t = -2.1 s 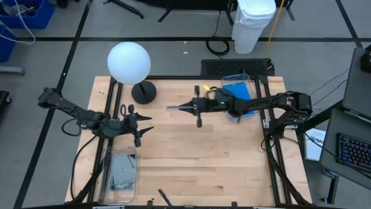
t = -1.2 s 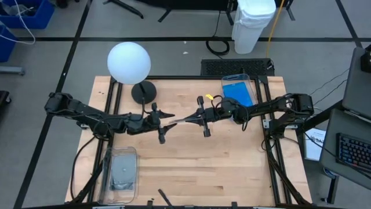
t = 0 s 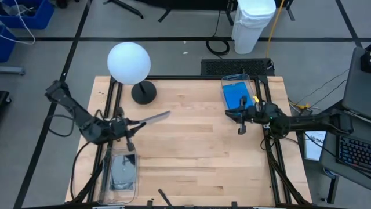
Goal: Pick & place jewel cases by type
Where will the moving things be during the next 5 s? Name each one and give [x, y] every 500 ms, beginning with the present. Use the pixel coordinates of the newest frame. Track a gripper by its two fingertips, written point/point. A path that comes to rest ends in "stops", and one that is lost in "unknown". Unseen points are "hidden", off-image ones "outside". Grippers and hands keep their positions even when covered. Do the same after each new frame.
clear jewel case: [155, 118] [141, 118] [140, 119] [138, 119] [140, 117] [145, 113] [159, 114] [171, 128] [158, 150] [136, 164] [134, 166]
robot's left gripper: [147, 122]/[147, 123] [135, 121]/[135, 123] [131, 123]/[131, 125] [131, 124]/[132, 125] [132, 124]/[132, 126] [137, 118]/[137, 119] [150, 116]/[151, 117] [165, 129]/[165, 130] [151, 153]/[151, 154] [128, 162]/[129, 164] [125, 171]/[126, 171]
robot's right gripper: [225, 112]/[225, 110] [226, 113]/[226, 113] [232, 110]/[232, 110] stops

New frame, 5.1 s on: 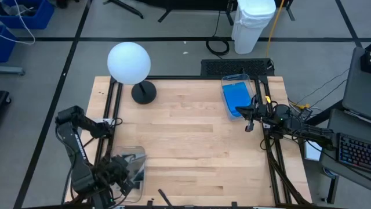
clear jewel case: [134, 165] [141, 163] [138, 164] [139, 162] [149, 153] [151, 155] [153, 156] [152, 158] [152, 161] stops
clear plastic container: [126, 175] [129, 174] [133, 174] [134, 174] [144, 163] stops
robot's left gripper: [127, 170]/[128, 171] [134, 166]/[135, 167] [127, 168]/[128, 169] [131, 164]/[132, 165] [141, 150]/[142, 151] [141, 151]/[142, 151] [148, 155]/[149, 155] [148, 156]/[150, 156] [148, 153]/[153, 155] [150, 151]/[155, 153] [152, 155]/[157, 156]

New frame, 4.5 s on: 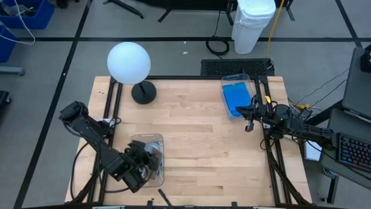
robot's left gripper: [150, 151]/[155, 153] [152, 155]/[157, 156] [150, 157]/[156, 158] [143, 150]/[149, 149] [144, 145]/[150, 145] [144, 141]/[150, 141] [148, 136]/[153, 138] [157, 141]/[161, 145] [154, 129]/[158, 135] [154, 127]/[154, 127] [148, 124]/[148, 124]

